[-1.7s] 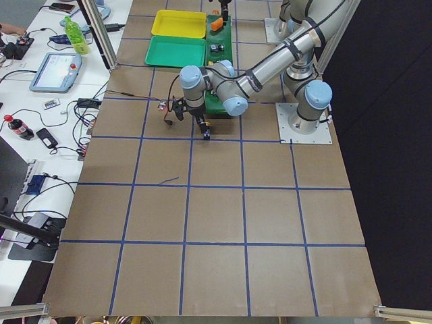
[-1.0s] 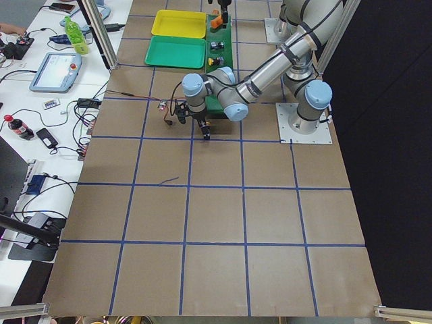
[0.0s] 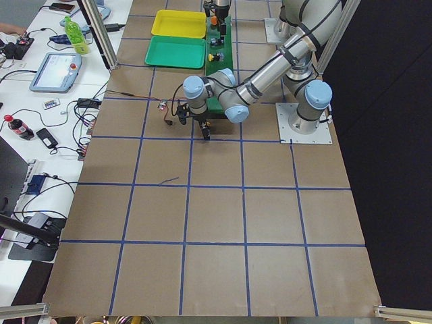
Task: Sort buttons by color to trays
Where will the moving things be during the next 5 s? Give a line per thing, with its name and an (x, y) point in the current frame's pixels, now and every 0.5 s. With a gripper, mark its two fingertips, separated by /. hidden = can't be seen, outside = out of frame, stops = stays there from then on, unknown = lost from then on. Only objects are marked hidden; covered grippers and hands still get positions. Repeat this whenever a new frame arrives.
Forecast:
green push button: (217, 42) (216, 40) (216, 39) (216, 37) (204, 41) (192, 45) (183, 49) stops
yellow push button: (215, 57) (215, 55) (215, 53) (215, 51) (215, 50) (215, 48) (215, 46) (215, 44) (215, 43) hidden hidden
green push button: hidden hidden hidden (214, 74) (214, 72) (214, 70) (214, 68) (214, 67) (214, 65) (214, 63) (214, 61)
yellow push button: (207, 130) (207, 130) (207, 130) (207, 130) (205, 129) (204, 128) (204, 124) (207, 106) (209, 94) stops
orange cylinder: (217, 20) hidden hidden hidden hidden hidden (231, 11) (235, 12) (239, 13) stops
robot's left gripper: (206, 134)/(203, 119) (207, 135)/(203, 121) (206, 136)/(202, 121) (206, 136)/(203, 121) (207, 136)/(204, 121) (207, 137)/(205, 123) (203, 134)/(200, 121) (202, 113)/(194, 102) (215, 98)/(204, 90) (217, 95)/(205, 88) (216, 94)/(201, 86)
robot's right gripper: (222, 40)/(220, 32) (223, 42)/(221, 35) (224, 43)/(222, 38) (222, 41)/(221, 37) (206, 38)/(205, 34) (189, 44)/(188, 40) (190, 44)/(188, 34) (198, 29)/(197, 20) (214, 31)/(213, 22) (221, 40)/(219, 31) (222, 42)/(220, 35)

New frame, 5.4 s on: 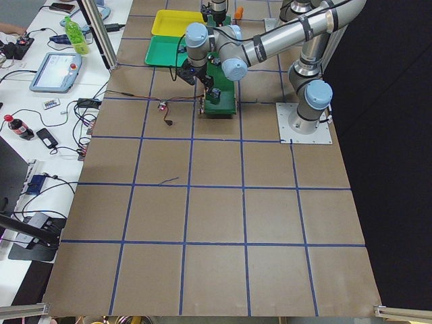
green push button: (214, 60) (214, 58) (214, 56) (214, 54) (214, 52) (214, 51) (214, 49) (214, 47) (214, 45) (214, 43) (214, 41)
yellow push button: (213, 92) (212, 90) (212, 88) (212, 86) (212, 83) (212, 81) (212, 78) (212, 76) (212, 74) (212, 71) (212, 69)
robot's left gripper: (206, 89)/(192, 79) (194, 83)/(188, 69) (188, 57)/(186, 43) (194, 56)/(193, 42) (199, 58)/(198, 45) (200, 59)/(199, 46) stops
robot's right gripper: (221, 41)/(220, 37) (209, 31)/(209, 28) (192, 23)/(192, 20) (193, 20)/(192, 17) (196, 20)/(195, 13) (210, 21)/(207, 12) (224, 24)/(220, 15) (223, 26)/(220, 18) (218, 25)/(214, 16) stops

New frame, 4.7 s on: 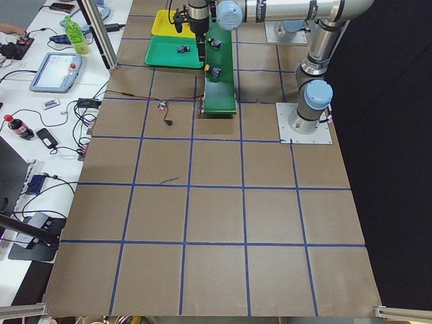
green push button: (214, 43) (214, 41) (214, 39) (214, 37) (214, 35) (214, 34) (213, 32) hidden hidden hidden (184, 42)
yellow push button: (212, 70) (212, 68) (212, 66) (212, 64) (212, 62) (212, 60) (213, 58) (213, 56) (213, 54) (213, 52) (213, 50)
robot's right gripper: (215, 22)/(214, 14) (215, 27)/(215, 18) (215, 32)/(216, 23) (215, 33)/(216, 24) (214, 34)/(215, 25) (214, 37)/(215, 28) (213, 35)/(213, 31) (197, 33)/(197, 29) (184, 36)/(184, 31) (186, 34)/(187, 25) (202, 25)/(202, 16)

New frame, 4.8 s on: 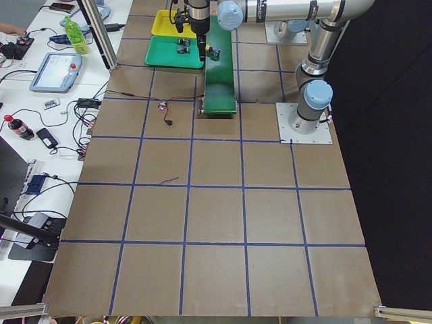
yellow push button: (213, 51) (213, 49) (213, 47) (213, 45) (213, 43) (213, 41) (213, 40) (212, 38) (212, 36) (212, 34) hidden
robot's right gripper: (195, 28)/(195, 19) (212, 26)/(212, 17) (218, 28)/(218, 19) (219, 29)/(219, 20) (219, 30)/(219, 22) (218, 30)/(219, 21) (217, 31)/(218, 22) (216, 34)/(217, 25) (216, 36)/(217, 27) (215, 38)/(216, 30) (212, 34)/(212, 31)

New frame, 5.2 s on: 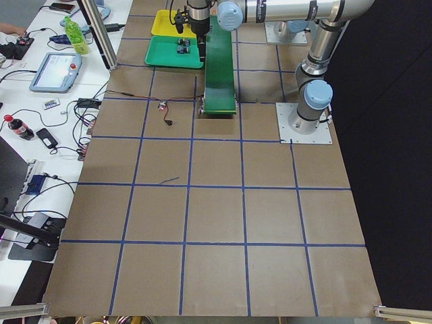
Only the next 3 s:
robot's right gripper: (206, 31)/(206, 28) (191, 23)/(191, 20) (189, 21)/(191, 16) (192, 5)/outside outside outside outside

